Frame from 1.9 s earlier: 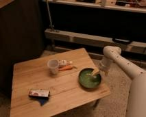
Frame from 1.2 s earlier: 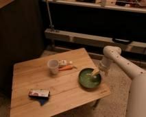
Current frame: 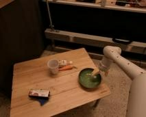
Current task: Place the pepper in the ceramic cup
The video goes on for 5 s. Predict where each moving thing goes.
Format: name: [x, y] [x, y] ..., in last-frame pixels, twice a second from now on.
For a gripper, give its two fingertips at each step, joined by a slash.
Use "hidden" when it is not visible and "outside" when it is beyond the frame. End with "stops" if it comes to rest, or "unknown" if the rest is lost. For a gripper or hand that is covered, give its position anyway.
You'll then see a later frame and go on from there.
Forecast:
robot's right gripper: [104, 76]/[92, 77] [104, 69]/[93, 72] [96, 60]/[89, 69] [94, 58]/[89, 69] [85, 55]/[84, 67] [81, 56]/[81, 68] [74, 59]/[76, 72] [75, 64]/[75, 72] [74, 64]/[74, 72] [71, 65]/[72, 73] [69, 63]/[70, 71]

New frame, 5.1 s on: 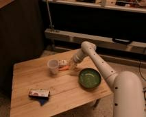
orange carrot-shaped pepper: [67, 68] [67, 68] [67, 68] [66, 69] [66, 69] [66, 70] [71, 62] [71, 59] [72, 57] stops
robot's right gripper: [69, 63]/[70, 71] [70, 64]/[71, 72] [71, 66]/[72, 73] [71, 66]/[72, 73] [70, 67]/[71, 74] [70, 69]/[70, 71] [74, 63]/[74, 63] [76, 58]/[76, 59] stops

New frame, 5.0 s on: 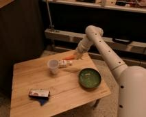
orange carrot-shaped pepper: [72, 57] [74, 57] [74, 57] [71, 57] [68, 57] [67, 57] [67, 57] [67, 57] [74, 57] [78, 57] [76, 57]
robot's right gripper: [76, 58]/[76, 59] [78, 59]/[78, 60] [78, 59]/[78, 60] [74, 59]/[74, 60] [73, 59]/[73, 59] [73, 59]/[73, 59] [73, 59]/[73, 59] [73, 59]/[73, 59] [80, 59]/[80, 60] [80, 59]/[80, 60] [75, 57]/[75, 58]

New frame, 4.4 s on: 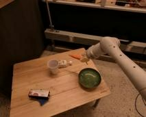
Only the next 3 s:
orange carrot-shaped pepper: [78, 57] [76, 57] [75, 57] [73, 57] [73, 57] [72, 57] [71, 56]
robot's right gripper: [81, 59]/[81, 60] [76, 58]/[76, 58] [74, 57]/[74, 58] [76, 59]/[76, 60] [76, 59]/[76, 60] [74, 59]/[74, 59] [73, 57]/[72, 57]

